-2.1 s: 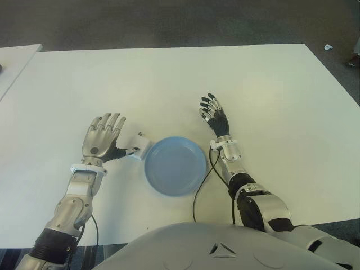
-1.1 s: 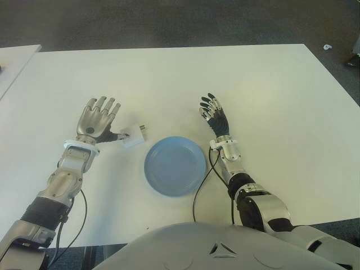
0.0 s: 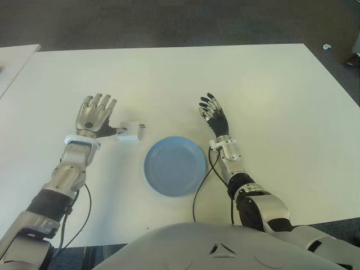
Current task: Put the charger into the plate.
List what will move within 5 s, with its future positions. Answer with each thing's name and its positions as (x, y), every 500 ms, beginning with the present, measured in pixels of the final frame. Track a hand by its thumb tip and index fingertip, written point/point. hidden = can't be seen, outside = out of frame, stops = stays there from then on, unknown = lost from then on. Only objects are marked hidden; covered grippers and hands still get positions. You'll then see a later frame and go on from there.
left robot hand: (126, 129)/(115, 100) (133, 127)/(123, 94) (137, 124)/(130, 87) (134, 121)/(132, 85) (128, 119)/(129, 91) (128, 124)/(131, 99) (128, 127)/(132, 104) (128, 131)/(133, 106) (128, 133)/(134, 107) (127, 136)/(133, 109) (126, 140)/(133, 111)

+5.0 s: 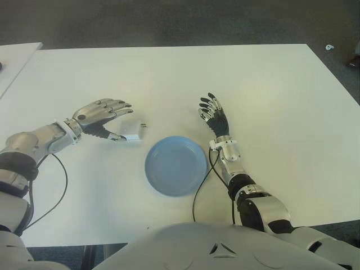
left robot hand: (126, 140)/(133, 111) (125, 140)/(131, 112) (124, 141)/(129, 113) (125, 141)/(129, 114) (125, 141)/(128, 115) (124, 141)/(127, 116) (123, 142)/(126, 116) (122, 141)/(125, 115) (120, 142)/(124, 115) (122, 142)/(127, 114) (124, 142)/(129, 114)

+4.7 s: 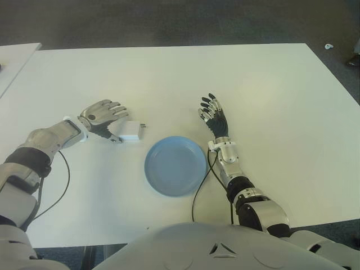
left robot hand: (123, 142)/(128, 114) (124, 142)/(131, 115) (125, 143)/(132, 116) (125, 144)/(132, 117) (124, 145)/(132, 118) (125, 146)/(132, 118) (124, 144)/(131, 119) (125, 144)/(131, 119) (128, 143)/(135, 118) (132, 141)/(137, 117) (134, 140)/(137, 116)

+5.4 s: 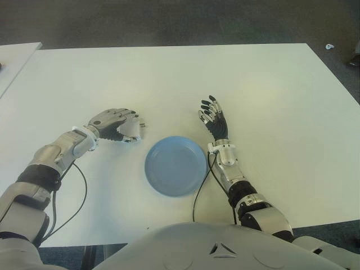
white charger: (130, 130) (130, 130) (130, 130) (130, 130) (130, 130) (131, 130) (131, 129) (131, 129) (132, 129) (132, 130) (135, 121)
left robot hand: (136, 140)/(138, 116) (136, 141)/(138, 118) (136, 142)/(138, 119) (136, 143)/(138, 119) (137, 143)/(139, 119) (138, 142)/(138, 118) (139, 141)/(137, 117) (139, 139)/(135, 118) (139, 138)/(134, 119) (141, 139)/(136, 119) (145, 132)/(138, 109)

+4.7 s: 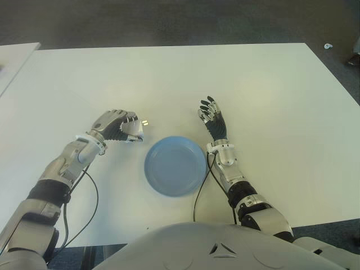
white charger: (133, 130) (136, 115) (146, 129) (155, 143) (163, 165) (167, 172) (172, 179) (172, 175) stops
left robot hand: (142, 140)/(137, 119) (147, 126)/(139, 102) (155, 142)/(151, 116) (163, 158)/(162, 129) (171, 180)/(173, 150) (172, 187)/(176, 158) (174, 192)/(179, 164) (177, 186)/(184, 155) (175, 184)/(185, 145) (174, 177)/(183, 136) (162, 141)/(165, 100)

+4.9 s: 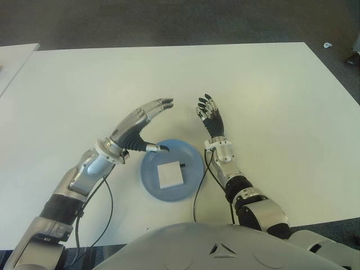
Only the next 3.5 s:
left robot hand: (168, 150)/(173, 105) (136, 107)/(133, 82) (130, 107)/(126, 91) (129, 111)/(123, 101) (133, 116)/(129, 104) (138, 120)/(134, 107) (142, 122)/(138, 107) (143, 123)/(139, 107)
right robot hand: (197, 108)/(205, 94) (199, 108)/(208, 94) (201, 108)/(209, 94) (204, 107)/(211, 94) (208, 108)/(216, 95) (212, 109)/(221, 96) (212, 110)/(222, 97) (210, 111)/(220, 98)

